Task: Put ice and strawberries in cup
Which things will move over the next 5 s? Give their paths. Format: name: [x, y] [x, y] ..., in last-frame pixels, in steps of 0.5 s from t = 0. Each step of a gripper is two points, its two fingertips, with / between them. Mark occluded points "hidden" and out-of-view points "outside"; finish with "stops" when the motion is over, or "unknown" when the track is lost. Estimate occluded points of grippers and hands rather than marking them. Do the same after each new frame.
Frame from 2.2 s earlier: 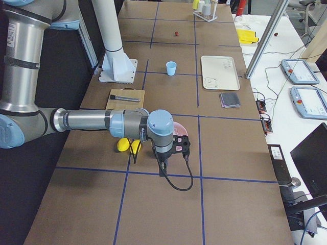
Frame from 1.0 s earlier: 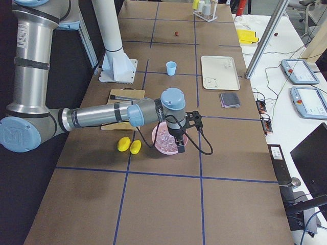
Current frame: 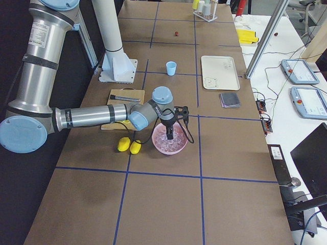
clear ice cube: [163, 139] [163, 139] [163, 139] [163, 139] [164, 137] [166, 129] [174, 108] [176, 82] [175, 67] [171, 62] [169, 62]
robot's right gripper: [171, 124]/[172, 138] [167, 128]/[167, 140] [165, 132]/[165, 143] [164, 133]/[164, 143] [164, 137]/[164, 140] [166, 127]/[166, 130] [175, 106]/[175, 109] [178, 80]/[178, 82] [174, 62]/[174, 64] [169, 60]/[169, 62] [168, 60]/[168, 63]

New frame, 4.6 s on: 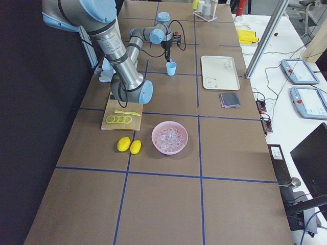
robot's right gripper: [169, 60]/[169, 62] [168, 59]/[168, 63] [170, 56]/[169, 63] [176, 57]/[176, 65] [181, 69]/[183, 79] [184, 90]/[189, 101] [180, 108]/[186, 120] [177, 117]/[181, 130] [174, 122]/[176, 134] [172, 125]/[173, 136] [171, 127]/[170, 136]

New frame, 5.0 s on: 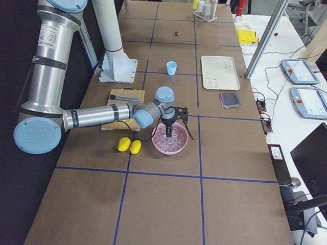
clear ice cube: [171, 136] [171, 136] [171, 136] [171, 136] [171, 136] [171, 136] [171, 136] [171, 135] [174, 124] [177, 112] [178, 95]
robot's right gripper: [171, 127]/[170, 136] [170, 127]/[170, 136] [170, 128]/[169, 137] [169, 130]/[169, 137] [170, 130]/[170, 137] [170, 130]/[170, 137] [170, 131]/[170, 137] [170, 131]/[170, 137] [171, 130]/[171, 134] [173, 116]/[173, 119] [179, 89]/[179, 92]

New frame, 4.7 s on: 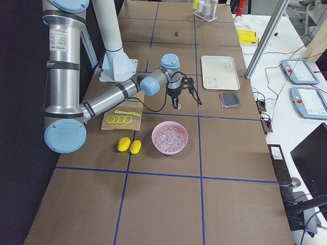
clear ice cube: [178, 107] [178, 85] [178, 64] [175, 64] [172, 64] hidden hidden hidden hidden hidden hidden
robot's right gripper: [176, 104]/[176, 108] [178, 78]/[178, 80] [175, 62]/[176, 64] [171, 60]/[171, 62] [170, 59]/[171, 64] [175, 59]/[175, 67] [180, 71]/[183, 80] [181, 93]/[186, 104] [176, 114]/[181, 126] [174, 128]/[178, 140] [173, 133]/[176, 146]

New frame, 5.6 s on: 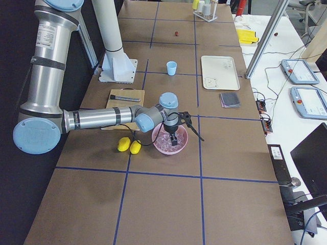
clear ice cube: [173, 145] [173, 145] [173, 140] [174, 135] [177, 124] [179, 102] [175, 80] [172, 64] [171, 60] hidden hidden
robot's right gripper: [171, 134]/[174, 145] [169, 135]/[172, 146] [169, 139]/[171, 146] [170, 138]/[171, 141] [176, 121]/[177, 124] [179, 99]/[180, 102] [175, 74]/[175, 77] [171, 61]/[171, 63] [171, 59]/[171, 61] [171, 59]/[171, 63] [174, 57]/[174, 64]

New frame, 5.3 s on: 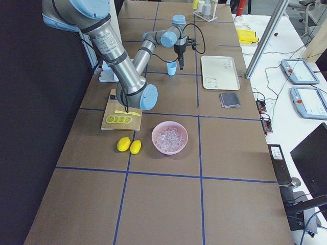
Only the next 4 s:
robot's left gripper: outside outside outside outside [184, 1]/[181, 4] [183, 10]/[181, 14] [180, 22]/[179, 27] [179, 29]/[177, 34] [178, 31]/[177, 35]
robot's right gripper: [180, 61]/[181, 69] [188, 78]/[192, 87] [194, 99]/[201, 109] [185, 132]/[193, 146] [164, 158]/[168, 176] [159, 159]/[161, 178] stops

